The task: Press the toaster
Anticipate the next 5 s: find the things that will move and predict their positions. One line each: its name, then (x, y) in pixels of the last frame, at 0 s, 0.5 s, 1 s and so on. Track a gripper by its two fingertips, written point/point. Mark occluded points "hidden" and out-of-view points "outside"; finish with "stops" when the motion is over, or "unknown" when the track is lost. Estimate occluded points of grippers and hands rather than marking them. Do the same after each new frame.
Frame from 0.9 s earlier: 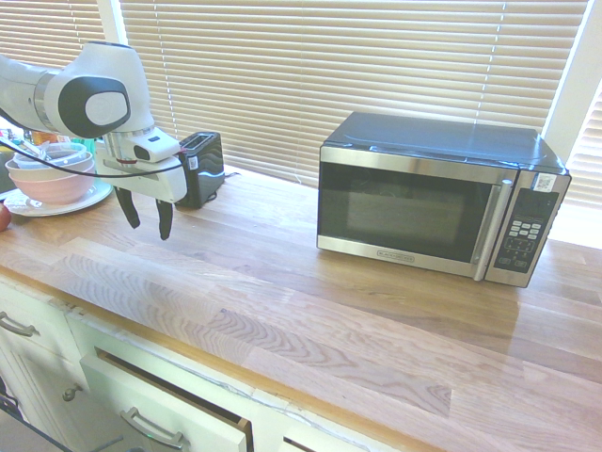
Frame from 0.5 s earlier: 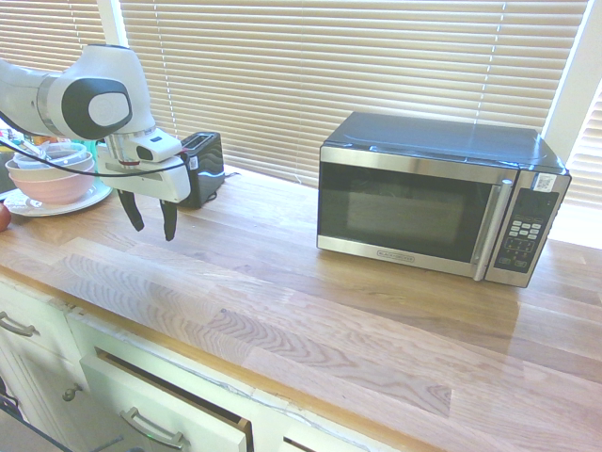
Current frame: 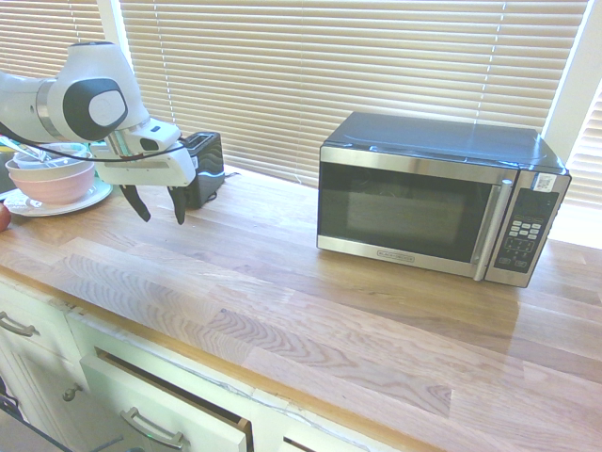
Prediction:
gripper: (181, 219)/(148, 217) (185, 179)/(152, 184) (184, 159)/(152, 164) (189, 163)/(159, 165) (189, 163)/(159, 165) (186, 160)/(165, 162) (173, 152)/(163, 154) (174, 142)/(173, 142) (179, 145)/(179, 145) (179, 153)/(179, 153) (187, 166)/(187, 166)

